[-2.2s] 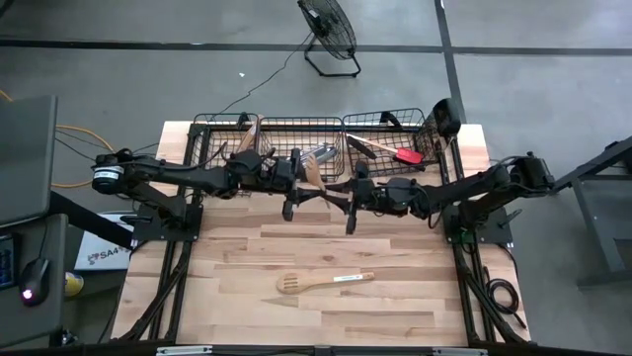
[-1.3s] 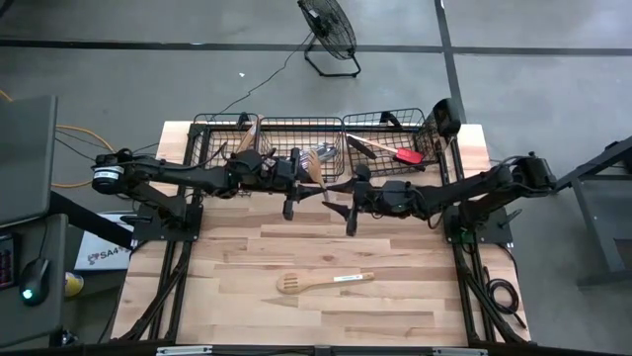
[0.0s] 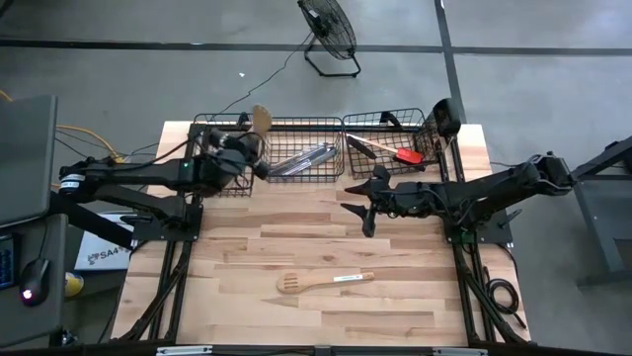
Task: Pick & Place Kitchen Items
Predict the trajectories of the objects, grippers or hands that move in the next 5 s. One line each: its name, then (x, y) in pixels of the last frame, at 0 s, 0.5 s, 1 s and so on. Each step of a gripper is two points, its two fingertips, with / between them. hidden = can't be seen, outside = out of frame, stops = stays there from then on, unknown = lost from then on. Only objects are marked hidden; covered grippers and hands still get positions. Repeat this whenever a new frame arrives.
wooden fork: (261, 135) (238, 135) (228, 135) (226, 136) (227, 142) (227, 143) (227, 143) (229, 150) stops
robot's left gripper: (255, 134)/(260, 137) (227, 138)/(232, 140) (221, 144)/(226, 146) (220, 147)/(224, 149) (222, 150)/(226, 152) (220, 150)/(226, 152) (220, 151)/(226, 153) (218, 151)/(227, 154) (214, 147)/(226, 152) (227, 144)/(238, 150) (242, 139)/(252, 147)

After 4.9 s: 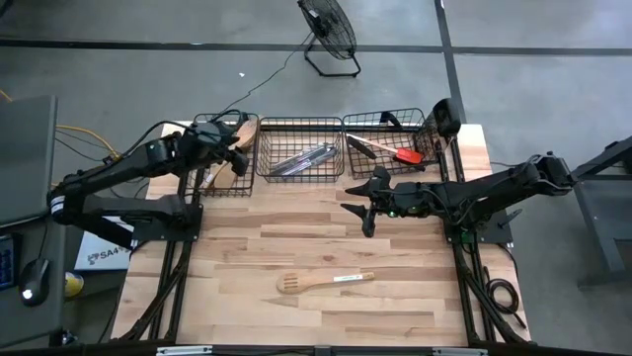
robot's left gripper: (240, 138)/(250, 146) (256, 150)/(264, 161) (276, 179)/(281, 192) (283, 196)/(287, 210) (283, 197)/(287, 211) (282, 197)/(286, 211) (279, 196)/(284, 210) (282, 195)/(287, 209) (282, 190)/(288, 203) stops
robot's right gripper: (341, 204)/(345, 192) (341, 206)/(345, 194) (342, 208)/(345, 196) (346, 223)/(348, 211) (347, 233)/(347, 220) (342, 253)/(341, 240) (350, 280)/(348, 267) (361, 290)/(359, 277) (367, 280)/(366, 268) stops

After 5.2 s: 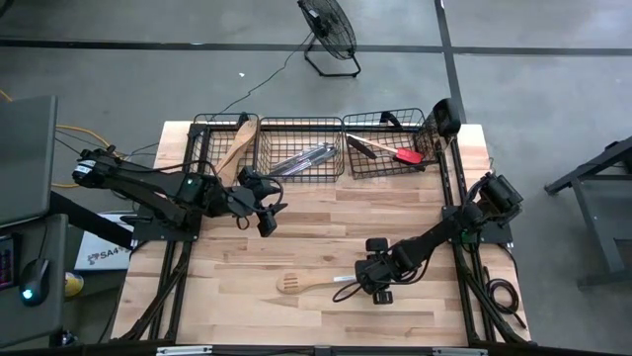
slotted wooden spoon: (323, 281) (323, 279) (326, 276) (335, 271) (341, 266) (341, 261) (342, 258) (341, 254) (341, 249) (345, 241) (347, 232)
robot's right gripper: (369, 278)/(369, 270) (371, 277)/(370, 272) (372, 278)/(372, 274) (381, 272)/(381, 268) (386, 271)/(386, 267) (385, 266)/(385, 262) (387, 263)/(388, 259) (386, 262)/(387, 257) (386, 256)/(387, 252) (389, 255)/(390, 251) (390, 247)/(391, 243)

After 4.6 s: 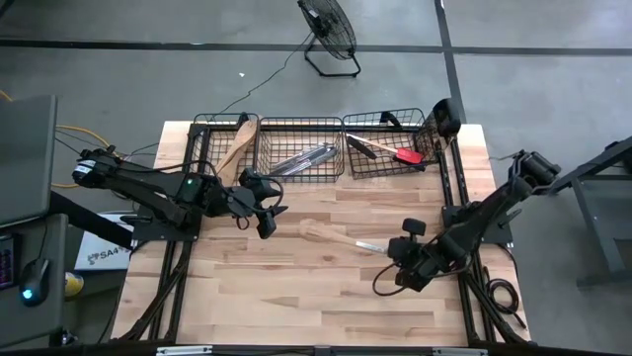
slotted wooden spoon: (346, 239) (348, 231) (350, 224) (350, 218) (350, 211) (347, 207) (333, 212) (328, 215) (327, 215) (317, 203) (283, 172)
robot's left gripper: (282, 193)/(288, 206) (282, 193)/(288, 206) (282, 194)/(288, 207) (285, 195)/(291, 208) (307, 201)/(312, 216) (341, 210)/(343, 227) (348, 212)/(348, 229) (348, 221)/(348, 228) (347, 219)/(347, 225) (343, 210)/(344, 216) (297, 164)/(301, 169)
robot's right gripper: (389, 254)/(390, 250) (391, 245)/(392, 241) (393, 243)/(394, 239) (393, 239)/(394, 235) (390, 228)/(392, 224) (377, 234)/(379, 230) (362, 236)/(362, 232) (360, 237)/(361, 233) (361, 241)/(363, 229) (371, 238)/(374, 222) (375, 220)/(380, 206)

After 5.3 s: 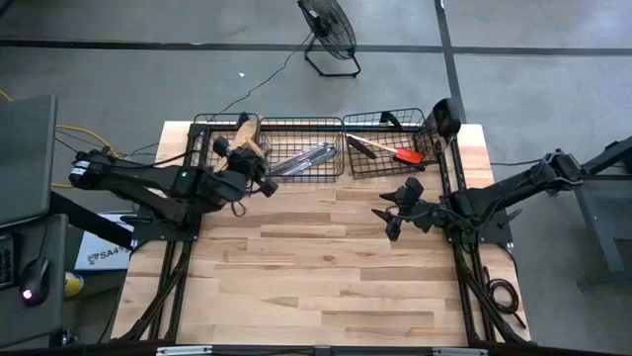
slotted wooden spoon: (253, 148) (237, 137) (227, 133) (228, 137) (229, 145) (229, 151) stops
robot's left gripper: (265, 142)/(270, 146) (238, 132)/(243, 134) (223, 141)/(228, 143) (220, 143)/(225, 145) (221, 150)/(225, 152) (215, 149)/(228, 156) (225, 138)/(239, 146) (244, 169)/(253, 181) (232, 173)/(237, 186) (240, 180)/(244, 194) (245, 181)/(249, 194)
robot's right gripper: (372, 210)/(379, 197) (371, 202)/(378, 191) (371, 199)/(378, 188) (372, 197)/(379, 187) (372, 197)/(379, 186) (378, 194)/(383, 183) (387, 185)/(391, 174) (382, 209)/(380, 197) (386, 198)/(384, 187) (393, 191)/(393, 180) (390, 192)/(391, 181)

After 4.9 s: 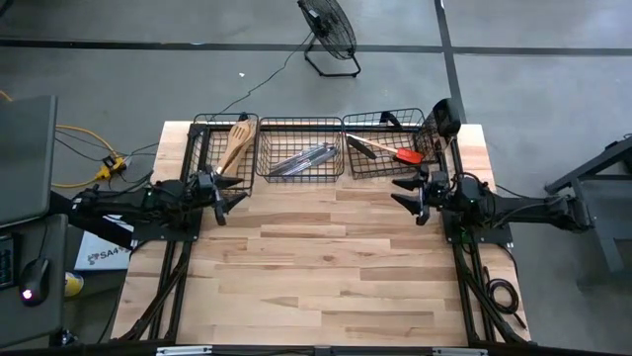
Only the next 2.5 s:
robot's left gripper: (244, 180)/(248, 193) (247, 184)/(251, 198) (250, 195)/(251, 210) stops

